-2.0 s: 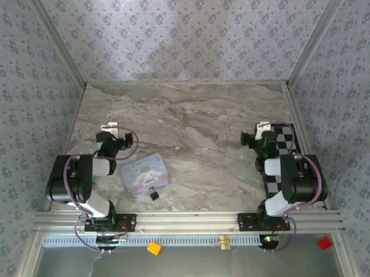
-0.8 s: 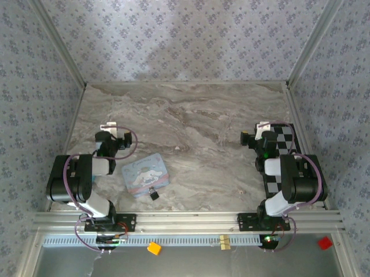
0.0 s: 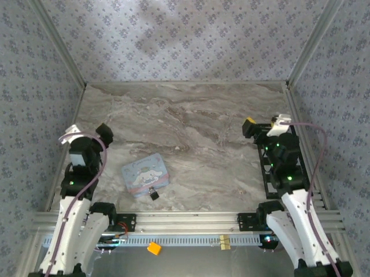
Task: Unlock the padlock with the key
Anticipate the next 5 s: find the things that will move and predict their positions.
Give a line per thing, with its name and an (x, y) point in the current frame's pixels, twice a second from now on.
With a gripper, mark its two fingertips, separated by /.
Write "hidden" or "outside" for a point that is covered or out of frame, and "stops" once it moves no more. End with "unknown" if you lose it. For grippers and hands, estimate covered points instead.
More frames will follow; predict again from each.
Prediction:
small silver key: (241, 192) (241, 192) (241, 192) hidden hidden hidden hidden (222, 170) (213, 155) (203, 152) (193, 149)
robot's left gripper: (83, 140)/(102, 126) (111, 151)/(128, 142) (136, 157)/(154, 155) (137, 159)/(156, 160) (137, 157)/(155, 159) (137, 157)/(155, 159) (137, 157)/(155, 159) (137, 156)/(156, 157) (164, 147)/(179, 150) (181, 145)/(189, 147) (183, 145)/(188, 146)
robot's right gripper: (249, 118)/(271, 121) (244, 142)/(262, 148) (232, 170)/(252, 177) (240, 184)/(253, 192) (239, 188)/(246, 193) (240, 190)/(243, 192) (238, 188)/(240, 189) (224, 173)/(224, 173) (212, 150)/(212, 150) (195, 145)/(195, 145) (191, 147)/(191, 147)

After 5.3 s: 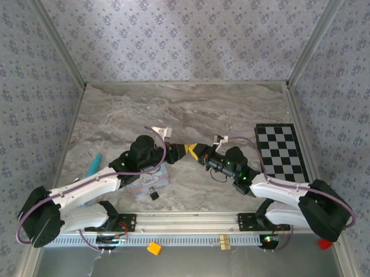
robot's left gripper: (184, 146)/(187, 146) (186, 144)/(186, 144) (184, 145)/(186, 145) (179, 145)/(186, 146) (175, 148)/(182, 154) (182, 149)/(189, 154) (184, 148)/(186, 150) (185, 150)/(185, 150) (183, 152)/(183, 152) (184, 153)/(184, 153) (184, 152)/(185, 154)

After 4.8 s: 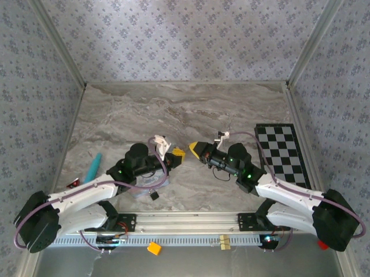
small silver key: (188, 147) (186, 148) (185, 149) (184, 149) (183, 149) (183, 148) (184, 148) (186, 152) (188, 160) (189, 168) (190, 171)
robot's left gripper: (184, 153)/(185, 154) (183, 152)/(186, 154) (184, 150)/(186, 152) (186, 150)/(186, 151) (184, 149)/(185, 150) (185, 150)/(185, 150) (181, 151)/(181, 151) (183, 157)/(183, 158) (187, 170)/(187, 170) (188, 173)/(188, 173) (189, 174)/(189, 175)
robot's right gripper: (190, 146)/(190, 146) (188, 147)/(188, 147) (186, 149)/(187, 149) (186, 148)/(186, 148) (186, 147)/(186, 147) (185, 146)/(185, 146) (200, 140)/(202, 143) (199, 164)/(206, 154) (194, 174)/(196, 165) (193, 176)/(194, 170) (193, 175)/(194, 170)

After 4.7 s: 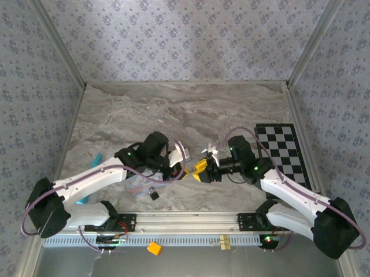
small silver key: (190, 171) (191, 171) (190, 172) (191, 173) (192, 173) (194, 171) (198, 166) (207, 158) (217, 151) stops
small black padlock: (154, 194) (154, 194) (154, 194) (154, 194) (154, 194) (154, 194) (154, 194) (154, 194) (154, 194) (154, 194) (157, 188)
light blue cartoon tin box: (146, 175) (146, 175) (146, 175) (146, 175) (146, 175) (146, 175) (146, 175) (146, 175) (146, 175) (146, 175) (151, 168)
robot's left gripper: (188, 174)/(188, 174) (189, 175)/(189, 175) (188, 175)/(188, 175) (189, 176)/(189, 176) (188, 176)/(188, 176) (188, 176)/(188, 176) (175, 154)/(179, 162) (162, 144)/(172, 150) (152, 166)/(163, 166) (121, 185)/(136, 181) (128, 185)/(141, 177)
robot's right gripper: (193, 175)/(194, 170) (194, 174)/(196, 168) (192, 177)/(193, 170) (192, 175)/(193, 172) (193, 174)/(194, 172) (193, 174)/(193, 173) (200, 164)/(200, 164) (208, 149)/(208, 149) (218, 150)/(218, 150) stops

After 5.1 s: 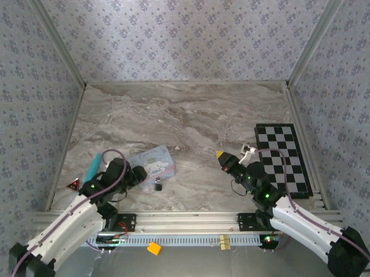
small silver key: (219, 151) (219, 152) (219, 153) (219, 153) (219, 154) (219, 154) (219, 155) (216, 159) (212, 163) (202, 167) (195, 168)
small black padlock: (158, 186) (173, 172) (178, 165) (180, 160) hidden hidden hidden hidden hidden (183, 155) (184, 156)
light blue cartoon tin box: (152, 167) (166, 154) (171, 146) (174, 142) (174, 142) (174, 141) (174, 139) stops
robot's left gripper: (131, 182)/(143, 174) (149, 163)/(162, 158) (150, 148)/(164, 146) (165, 161)/(178, 162) (173, 163)/(185, 163) (175, 159)/(183, 158) (176, 157)/(182, 155) (178, 155)/(182, 154) (181, 154)/(182, 154) stops
robot's right gripper: (218, 153)/(218, 153) (218, 154)/(218, 154) (218, 155)/(218, 155) (219, 155)/(219, 155) (219, 155)/(219, 156) (219, 156)/(219, 156) (220, 156)/(220, 156) (220, 157)/(220, 157) (214, 165)/(214, 165) (205, 171)/(205, 171) (196, 169)/(196, 169)

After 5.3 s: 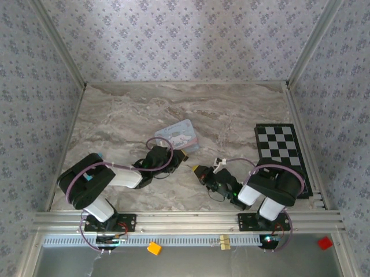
small silver key: (191, 167) (194, 162) (194, 161) (193, 161) (194, 160) (194, 160) (194, 159) (194, 158) (195, 158) (196, 155) (197, 153)
robot's left gripper: (185, 156)/(185, 155) (185, 155)/(186, 154) (186, 155)/(187, 154) (187, 155)/(187, 153) (186, 155)/(187, 154) (187, 154)/(187, 153) (187, 153)/(188, 152) stops
robot's right gripper: (194, 168)/(194, 168) (197, 163)/(197, 163) (197, 163)/(197, 163) (196, 162)/(196, 162) (196, 162)/(196, 162) (196, 160)/(196, 160) (196, 160)/(196, 160) (195, 159)/(195, 159) (197, 158)/(197, 158) (197, 155)/(197, 155) (198, 154)/(198, 154)

